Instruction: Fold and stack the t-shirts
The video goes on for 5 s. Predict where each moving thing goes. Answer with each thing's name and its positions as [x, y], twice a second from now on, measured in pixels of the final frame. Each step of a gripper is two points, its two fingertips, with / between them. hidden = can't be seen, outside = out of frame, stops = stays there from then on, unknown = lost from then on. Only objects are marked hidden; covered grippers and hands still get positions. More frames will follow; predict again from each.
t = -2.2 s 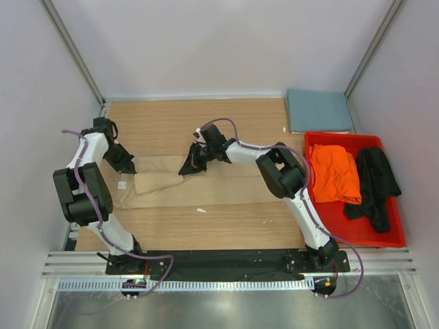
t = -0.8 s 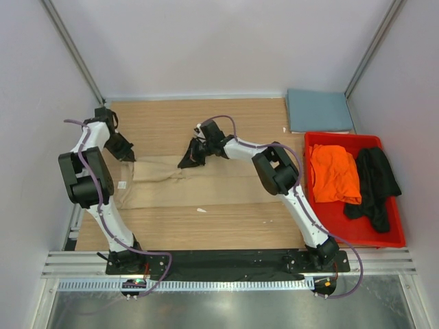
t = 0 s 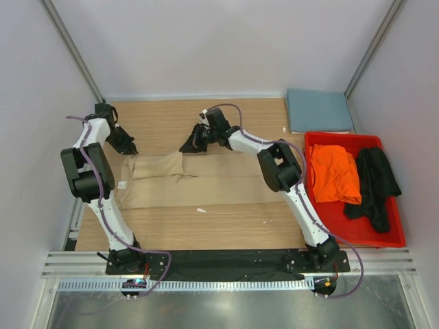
robot's left gripper: [136, 153]/[137, 153] [131, 163]/[141, 155] [137, 166]/[146, 158] [142, 177]/[144, 175] [134, 164]/[144, 156] [148, 163]/[157, 160] [143, 163]/[151, 161] [148, 164]/[152, 163] [149, 165]/[149, 165] [145, 171]/[145, 171] [144, 187]/[144, 187]
robot's right gripper: [180, 152]/[180, 152] [180, 164]/[180, 164] [180, 165]/[180, 165] [175, 172]/[176, 173] [176, 176]/[182, 179] [188, 167]/[194, 169] [185, 169]/[191, 172] [180, 172]/[186, 174] [180, 174]/[186, 176] [177, 181]/[183, 182] [179, 183]/[179, 183]

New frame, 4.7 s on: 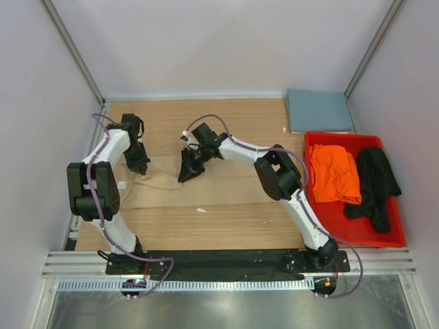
robot's left gripper: [145, 174]/[145, 174] [142, 191]/[142, 191] [136, 208]/[136, 208] [140, 208]/[140, 208] [135, 194]/[135, 194] [133, 186]/[133, 186] [133, 182]/[133, 182] [127, 179]/[132, 176] [147, 170]/[153, 166] [167, 169]/[171, 166] [173, 177]/[177, 175]
robot's right gripper: [179, 182]/[180, 182] [179, 184]/[179, 184] [179, 195]/[179, 195] [181, 192]/[181, 192] [175, 178]/[175, 178] [179, 176]/[179, 176] [175, 167]/[175, 167] [174, 166]/[178, 167] [184, 168]/[185, 168] [176, 178]/[176, 178] [180, 180]/[180, 181]

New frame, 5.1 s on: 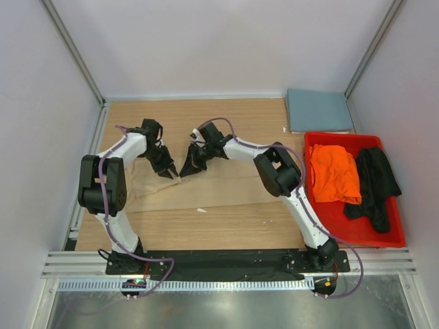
beige t-shirt: [201, 182] [201, 183] [202, 184] [200, 178] [198, 169] [201, 157] [202, 160] [211, 170] stops
robot's left gripper: [174, 177]/[178, 175] [172, 182]/[179, 178] [144, 177]/[155, 163] [148, 194]/[156, 179] [140, 162]/[153, 154] [151, 135]/[162, 128] [168, 120]/[178, 112] [204, 122]/[215, 117] [192, 115]/[206, 108] [176, 210]/[187, 206] [168, 241]/[178, 235]
robot's right gripper: [181, 175]/[181, 175] [211, 154]/[215, 155] [228, 173]/[241, 173] [234, 170]/[249, 168] [238, 168]/[254, 164] [238, 171]/[253, 166] [228, 195]/[243, 188] [209, 219]/[225, 215] [230, 175]/[248, 176] [248, 227]/[258, 229] [236, 234]/[246, 236]

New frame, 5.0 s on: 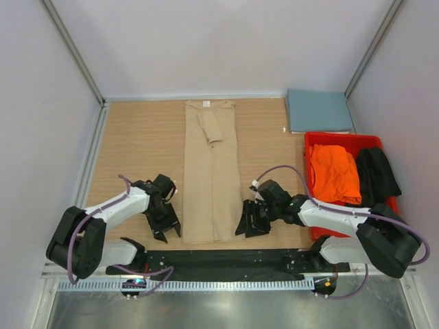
beige t-shirt: [213, 172] [213, 172] [213, 172] [213, 172] [213, 172] [213, 172] [213, 172] [212, 164] [212, 151] [212, 144] [212, 143]
robot's left gripper: [168, 241]/[179, 235] [172, 243]/[182, 235] [172, 243]/[183, 233] [177, 240]/[185, 233] [179, 240]/[184, 236] [182, 240]/[187, 235] [183, 241]/[186, 238] [186, 230]/[186, 230] [189, 169]/[189, 169] [189, 148]/[189, 148] [189, 148]/[189, 148]
robot's right gripper: [236, 233]/[245, 235] [239, 236]/[249, 238] [239, 237]/[248, 239] [238, 237]/[247, 240] [239, 237]/[246, 240] [239, 236]/[245, 239] [239, 236]/[245, 239] [244, 233]/[244, 233] [236, 168]/[236, 168] [236, 146]/[236, 146] [236, 147]/[236, 147]

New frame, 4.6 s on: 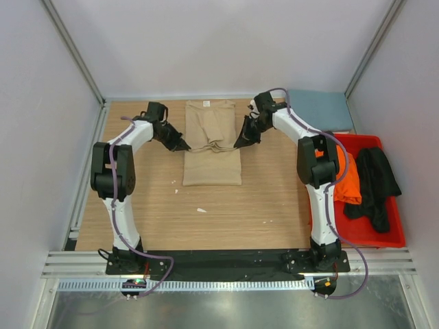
robot's left gripper: [190, 148]/[190, 148] [189, 148]/[189, 148] [186, 149]/[186, 149] [181, 145]/[186, 140] [203, 154]/[205, 153] [207, 147]/[209, 146] [206, 145]/[208, 143] [208, 141]/[211, 138] [218, 132]/[219, 130] [217, 136]/[220, 132] [208, 142]/[210, 140]
robot's right gripper: [235, 147]/[235, 147] [236, 147]/[236, 147] [236, 145]/[236, 145] [237, 141]/[243, 143] [219, 157]/[220, 157] [220, 148]/[221, 148] [225, 139]/[226, 139] [228, 135]/[229, 135] [227, 137]/[228, 138] [233, 134]/[234, 135] [226, 144]/[227, 144]

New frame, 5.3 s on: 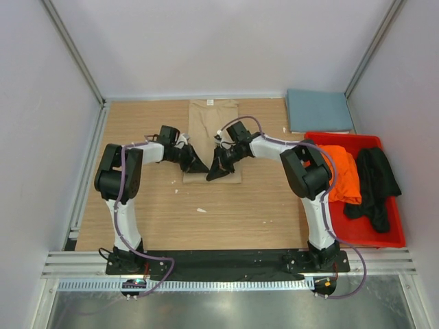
robot's left gripper: [208, 170]/[208, 170] [204, 180]/[205, 180] [198, 182]/[198, 182] [196, 187]/[196, 187] [203, 172]/[204, 172] [207, 199]/[207, 199] [187, 187]/[193, 181] [184, 193]/[188, 184] [187, 191]/[189, 183] [188, 190]/[189, 187] [189, 188]/[189, 188]
robot's right gripper: [208, 179]/[208, 179] [212, 182]/[212, 182] [221, 186]/[221, 186] [233, 190]/[233, 190] [237, 187]/[237, 187] [242, 193]/[242, 194] [249, 185]/[258, 191] [244, 182]/[252, 190] [244, 181]/[251, 189] [242, 181]/[249, 190] [243, 183]/[247, 190]

